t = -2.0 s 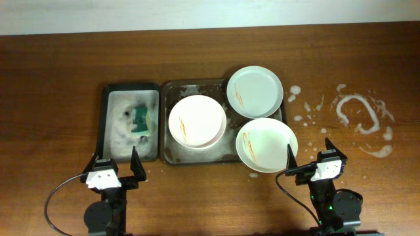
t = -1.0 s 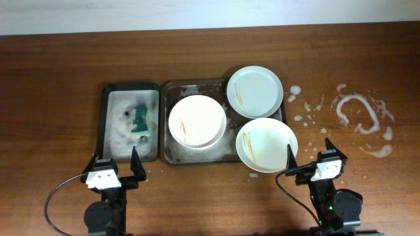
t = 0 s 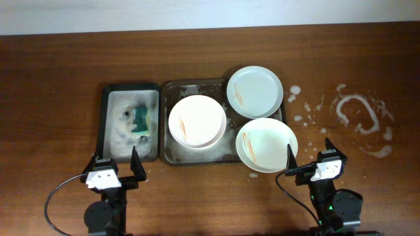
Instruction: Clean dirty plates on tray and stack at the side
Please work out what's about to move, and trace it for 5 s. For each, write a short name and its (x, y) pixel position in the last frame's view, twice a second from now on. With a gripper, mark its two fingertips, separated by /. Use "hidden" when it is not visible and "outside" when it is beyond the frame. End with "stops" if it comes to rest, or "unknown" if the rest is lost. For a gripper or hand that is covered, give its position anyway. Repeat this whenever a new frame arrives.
robot's left gripper: (98, 153)/(133, 148) (98, 153)/(133, 148) (98, 153)/(133, 148) (98, 153)/(133, 148) (97, 148)/(133, 145) (81, 119)/(121, 114) (112, 109)/(145, 105) (111, 112)/(141, 107) (128, 113)/(139, 110) (136, 116)/(146, 114) (138, 120)/(143, 119)
robot's right gripper: (289, 145)/(324, 139) (289, 145)/(324, 139) (289, 145)/(324, 139) (289, 145)/(324, 139) (291, 141)/(328, 133) (288, 110)/(326, 94) (233, 96)/(248, 97) (219, 120)/(231, 121) (223, 120)/(223, 120) stops

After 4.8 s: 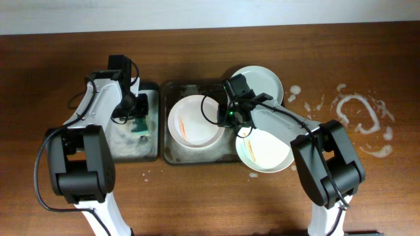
green and yellow sponge: (140, 121) (141, 123) (139, 126) (139, 126) (136, 119) (143, 113) (176, 120) (192, 123) (190, 118) (199, 111) (192, 134)
robot's left gripper: (136, 116)/(144, 115) (142, 120)/(142, 120) (132, 102)/(132, 102) (140, 124)/(140, 124) (141, 126)/(141, 126) (129, 104)/(129, 104) (174, 107)/(174, 107) (183, 105)/(183, 105) (188, 107)/(188, 107) (201, 108)/(201, 108) (194, 131)/(194, 131)

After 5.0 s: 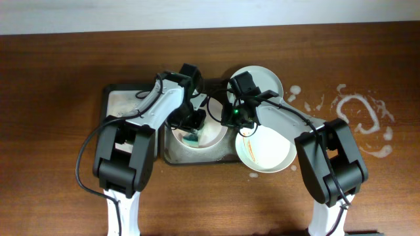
green and yellow sponge: (192, 134) (177, 105) (162, 75) (162, 75) (162, 75) (162, 75) (170, 78) (175, 80) (175, 80) (173, 80) (169, 80)
pale pink plate: (199, 122) (214, 109) (228, 96) (217, 97) (221, 109) (294, 73) (333, 103) (357, 122) stops
pale blue-grey plate: (255, 92) (255, 92) (255, 92) (255, 92) (255, 92) (255, 92) (255, 92) (255, 92) (255, 92) (250, 94) (238, 98)
robot's left gripper: (194, 131)/(194, 131) (160, 70)/(160, 70) (161, 73)/(161, 73) (161, 73)/(161, 73) (161, 73)/(161, 73) (161, 73)/(161, 73) (165, 74)/(165, 74) (174, 77)/(174, 77) (174, 77)/(174, 77) (174, 77)/(174, 77) (167, 78)/(167, 78)
robot's right gripper: (227, 121)/(227, 121) (245, 99)/(246, 99) (240, 92)/(240, 92) (224, 92)/(224, 92) (227, 102)/(227, 102) (320, 83)/(321, 83) (386, 135)/(386, 135) (292, 79)/(306, 85) (277, 102)/(282, 104) (255, 101)/(258, 101) (206, 110)/(206, 110)

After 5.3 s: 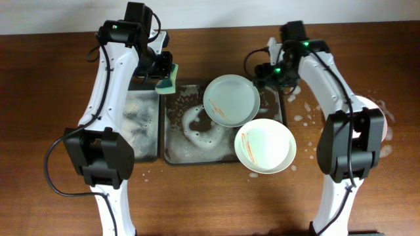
green and yellow sponge: (167, 79) (170, 82) (186, 99) (192, 104) (194, 101) (203, 104) (208, 105) (213, 106) (210, 105) (192, 101) (201, 113)
pale blue-grey plate: (232, 100) (218, 108) (204, 105) (205, 105) (206, 105) (206, 105) (208, 105) (211, 105) (208, 105) (196, 105) (196, 105)
robot's left gripper: (167, 76)/(167, 76) (167, 76)/(167, 76) (185, 95)/(185, 95) (192, 108)/(192, 108) (187, 96)/(187, 96) (203, 96)/(203, 96) (204, 103)/(204, 103) (190, 106)/(190, 106) (210, 98)/(210, 98) (194, 99)/(194, 99) (206, 118)/(206, 118)
robot's right gripper: (253, 84)/(274, 83) (240, 99)/(240, 99) (232, 107)/(232, 107) (232, 106)/(232, 107) (232, 107)/(232, 107) (232, 106)/(233, 106) (233, 106)/(233, 106) (233, 106)/(233, 106) (230, 104)/(230, 104) (221, 108)/(221, 108) (221, 109)/(221, 109)

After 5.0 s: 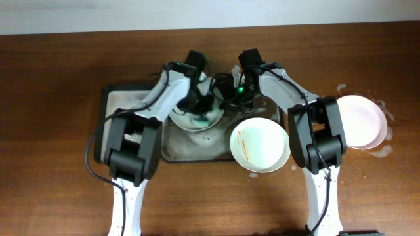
green and yellow sponge: (202, 114) (179, 106) (168, 82) (173, 82) stops
pale blue-grey plate: (196, 106) (193, 107) (194, 107) (266, 73) (263, 66) (314, 83) (348, 106) (360, 117) stops
pale green plate: (261, 145) (261, 145) (261, 145) (261, 145) (261, 145) (261, 145) (261, 145) (261, 145) (260, 145) (250, 133) (233, 116)
robot's left gripper: (205, 114)/(205, 114) (173, 107)/(173, 107) (167, 76)/(167, 76) (173, 76)/(173, 76) (173, 76)/(173, 76) (173, 76)/(173, 76) (173, 76)/(173, 76) (174, 75)/(174, 75) stops
robot's right gripper: (221, 109)/(221, 109) (220, 109)/(220, 109) (221, 111)/(221, 111) (287, 74)/(287, 74) (282, 67)/(282, 67) (355, 102)/(355, 102) (390, 132)/(391, 132) (363, 114)/(377, 129) (281, 141)/(294, 145) (288, 145)/(288, 145) (252, 122)/(256, 123)

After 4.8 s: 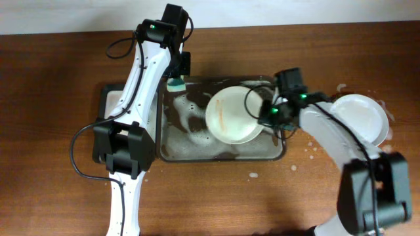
green and yellow sponge: (176, 80) (176, 81) (202, 104) (215, 108) (216, 104) (213, 102) (211, 101) (197, 96) (207, 95) (201, 96) (209, 110)
pale green plate: (236, 115) (227, 118) (225, 117) (225, 114) (224, 111) (222, 109) (220, 107) (219, 107) (220, 110) (220, 113) (222, 114)
robot's left gripper: (176, 74)/(176, 74) (176, 75)/(176, 75) (194, 87)/(194, 87) (217, 112)/(217, 112) (206, 108)/(206, 108) (217, 127)/(217, 127) (205, 98)/(205, 98) (202, 88)/(202, 88) (211, 99)/(211, 99) (210, 105)/(210, 105) (201, 104)/(201, 104)
robot's right gripper: (264, 120)/(264, 120) (249, 114)/(258, 116) (250, 118)/(250, 118) (250, 118)/(250, 118) (247, 118)/(247, 118) (251, 117)/(251, 117) (249, 116)/(249, 116) (246, 116)/(246, 116) (247, 117)/(247, 117) (249, 115)/(249, 115) (250, 115)/(250, 115)

